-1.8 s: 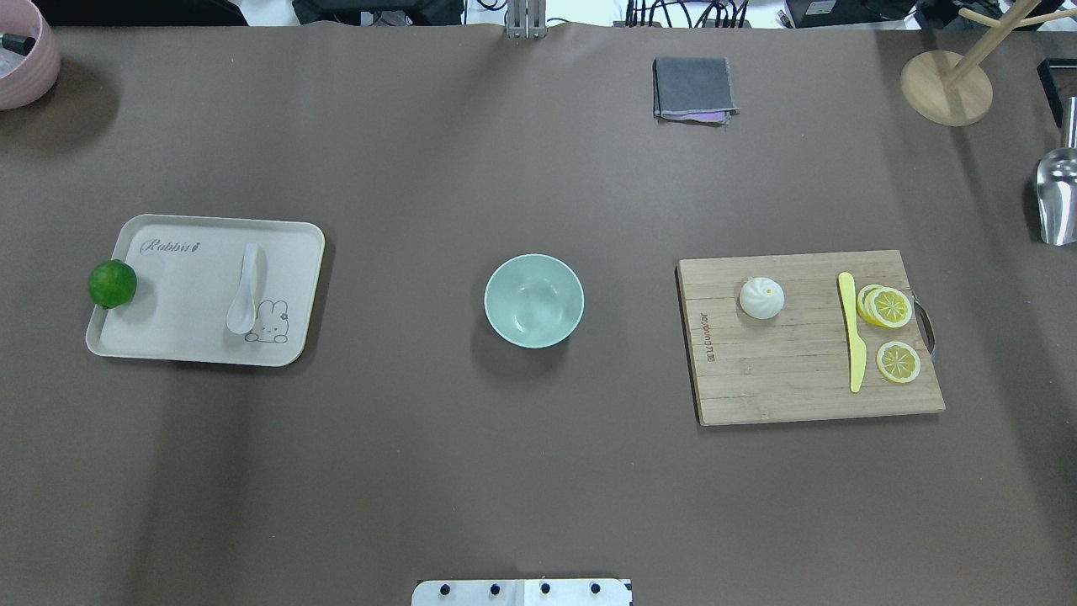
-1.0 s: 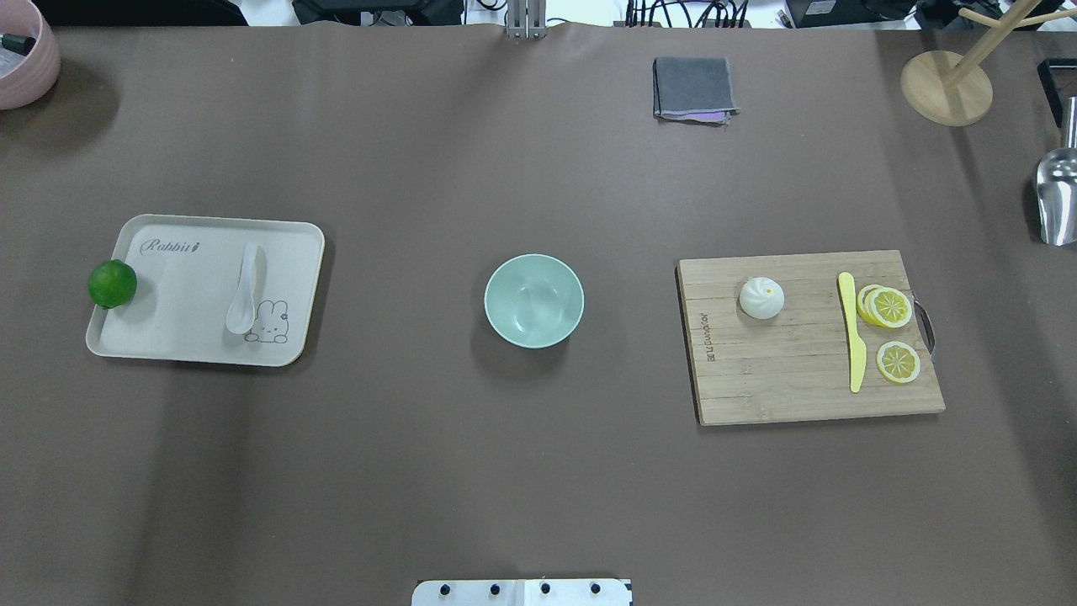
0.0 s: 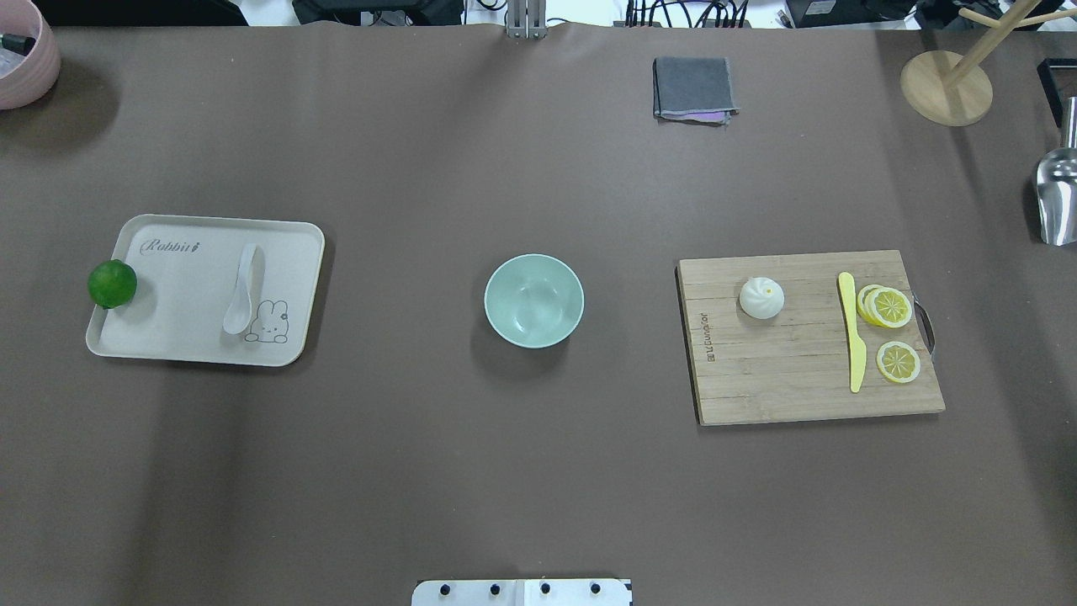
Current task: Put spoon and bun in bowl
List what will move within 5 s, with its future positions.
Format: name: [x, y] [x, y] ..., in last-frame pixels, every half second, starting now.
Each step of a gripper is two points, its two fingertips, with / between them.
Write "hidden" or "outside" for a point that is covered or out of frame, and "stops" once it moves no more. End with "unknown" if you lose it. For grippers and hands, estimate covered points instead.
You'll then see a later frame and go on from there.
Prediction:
white ceramic spoon: [244, 293] [244, 293] [244, 293] [244, 293] [244, 293] [244, 293] [244, 293] [243, 294] [241, 295] [292, 274] [360, 259]
robot's left gripper: outside outside outside [1, 212]/[68, 208] [148, 228]/[211, 227] [199, 243]/[256, 245] [211, 261]/[262, 263] [223, 271]/[261, 273] [245, 270]/[256, 271] [282, 250]/[292, 250] [360, 229]/[372, 228]
robot's right gripper: outside outside outside outside [1067, 259]/outside [948, 265]/[1006, 265] [871, 282]/[929, 275] [846, 291]/[903, 282] [834, 293]/[891, 285] [804, 302]/[861, 293] [774, 304]/[829, 291]

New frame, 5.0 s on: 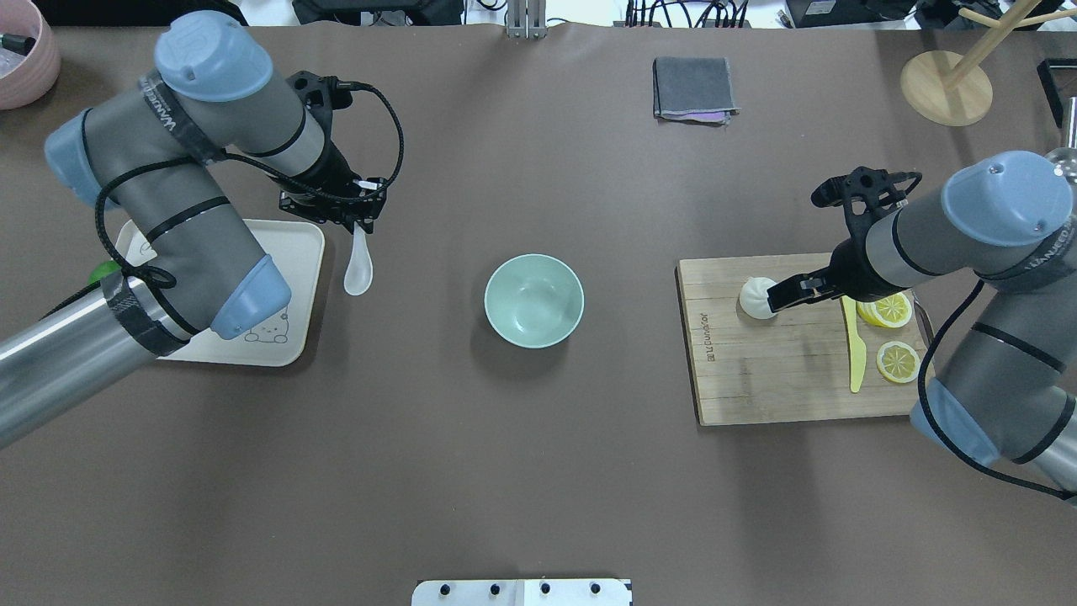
white ceramic spoon: [358, 259] [433, 269] [505, 278] [529, 278] [530, 284] stops
white steamed bun: [761, 298] [761, 298] [761, 298] [759, 300] [738, 291] [707, 280] [653, 280] [599, 300] [544, 321] stops
robot's left gripper: [359, 229]/[370, 228] [440, 238]/[452, 237] [495, 250]/[507, 248] [519, 247]/[531, 245] [509, 250]/[546, 245] [444, 228]/[508, 219] [250, 200]/[316, 201] [166, 184]/[231, 189] [158, 187]/[223, 192] [91, 195]/[157, 202] outside
robot's right gripper: [775, 304]/[830, 291] [749, 295]/[801, 282] [752, 298]/[790, 288] [764, 299]/[769, 298] [753, 296]/[759, 294] [703, 273]/[708, 273] [604, 273]/[610, 273] [539, 293]/[544, 293] [533, 311]/[573, 312] [659, 280]/[724, 280] [889, 245]/[954, 236]

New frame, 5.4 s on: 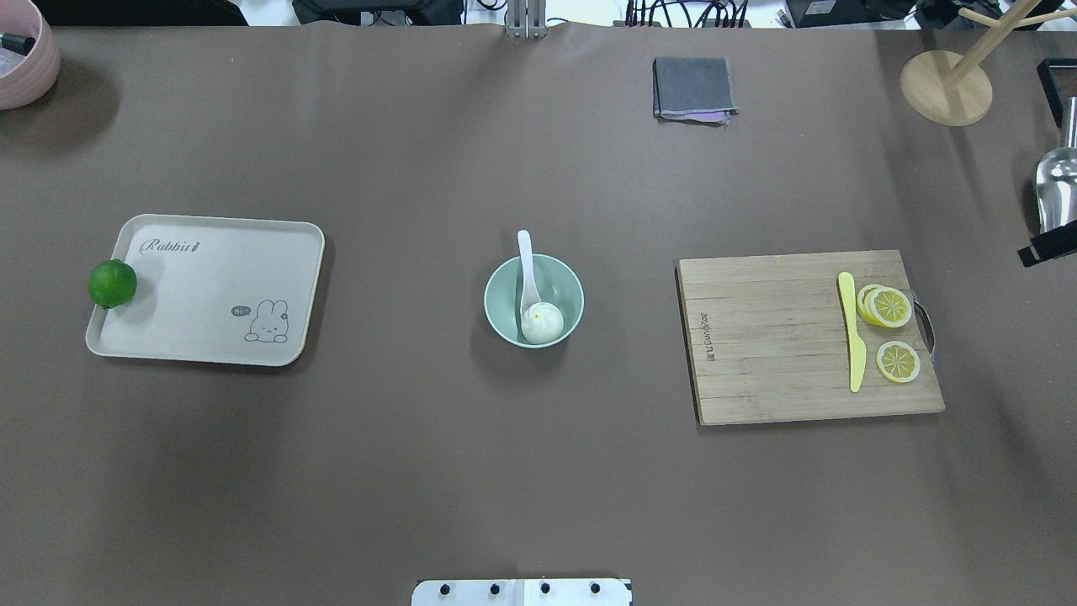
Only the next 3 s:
robot's right gripper: [1028, 258]/outside outside outside outside stops

